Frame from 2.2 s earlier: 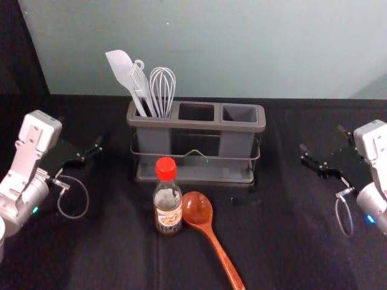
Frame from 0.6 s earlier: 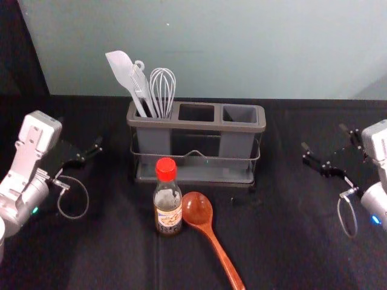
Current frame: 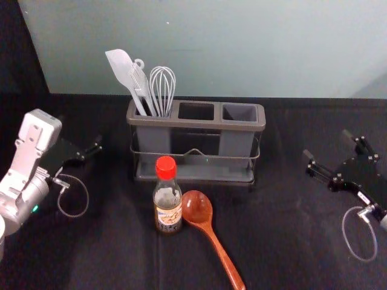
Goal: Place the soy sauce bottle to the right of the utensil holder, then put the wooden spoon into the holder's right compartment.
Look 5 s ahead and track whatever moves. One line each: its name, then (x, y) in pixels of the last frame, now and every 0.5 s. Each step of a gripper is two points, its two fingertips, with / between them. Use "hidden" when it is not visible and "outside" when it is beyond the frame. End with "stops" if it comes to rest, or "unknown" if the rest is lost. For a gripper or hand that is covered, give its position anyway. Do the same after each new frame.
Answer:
soy sauce bottle with red cap: (167, 198) (167, 198) (167, 198) (167, 198) (167, 198) (167, 198) (167, 198) (167, 198) (170, 197) (176, 195) (181, 194)
robot's right gripper: (305, 154)/(342, 135) (280, 173)/(313, 148) (216, 189)/(244, 159) (172, 197)/(199, 164) (156, 190)/(183, 158) (143, 184)/(170, 153) (137, 179)/(165, 149) (138, 178)/(165, 148) (143, 171)/(160, 153) (147, 168)/(157, 157) (146, 169)/(156, 156)

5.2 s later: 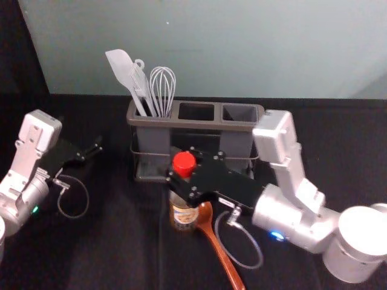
soy sauce bottle with red cap: (184, 193) (256, 184) (300, 172) (303, 155) (300, 146) (294, 145) (292, 145) stops
robot's right gripper: (156, 168)/(167, 155) (226, 160)/(238, 148) (295, 141)/(308, 131) (299, 122)/(312, 115) (288, 112)/(300, 106) (284, 113)/(295, 107) (282, 114)/(293, 108) (276, 116)/(299, 105) (275, 116)/(308, 100) (288, 102)/(323, 84) (266, 120)/(301, 95)

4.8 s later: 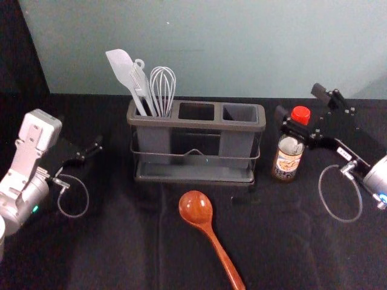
robot's right gripper: (280, 111)/(315, 89) (239, 135)/(273, 107) (201, 162)/(233, 130) (185, 195)/(218, 167) (181, 217)/(215, 198) (180, 218)/(214, 202) (177, 216)/(210, 199) (176, 215)/(209, 197) (175, 213)/(206, 192) stops

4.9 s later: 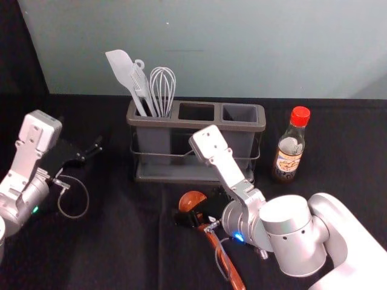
wooden spoon: (211, 238) (212, 237) (208, 222) (210, 191) (219, 157) (238, 103) (250, 58) (246, 48) (241, 56) (237, 70) (236, 88)
robot's right gripper: (175, 214)/(206, 193) (177, 213)/(203, 195) (172, 200)/(199, 180) (174, 162)/(203, 139) (184, 131)/(217, 106) (205, 69)/(242, 45) (224, 13)/outside (213, 6)/outside (208, 18)/outside (209, 33)/(242, 15) (215, 58)/(248, 39)

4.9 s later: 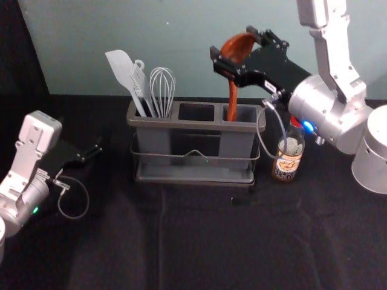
wooden spoon: (235, 85) (239, 102) (243, 114) (241, 123) (244, 125) (246, 127) stops
robot's right gripper: (213, 53)/(246, 34) (226, 75)/(259, 57) (231, 89)/(263, 72) (228, 100)/(259, 84) (228, 102)/(259, 87) (225, 104)/(262, 87) (232, 90)/(271, 71) (246, 86)/(287, 65) (260, 117)/(303, 92) (272, 159)/(319, 133) (276, 189)/(319, 166)

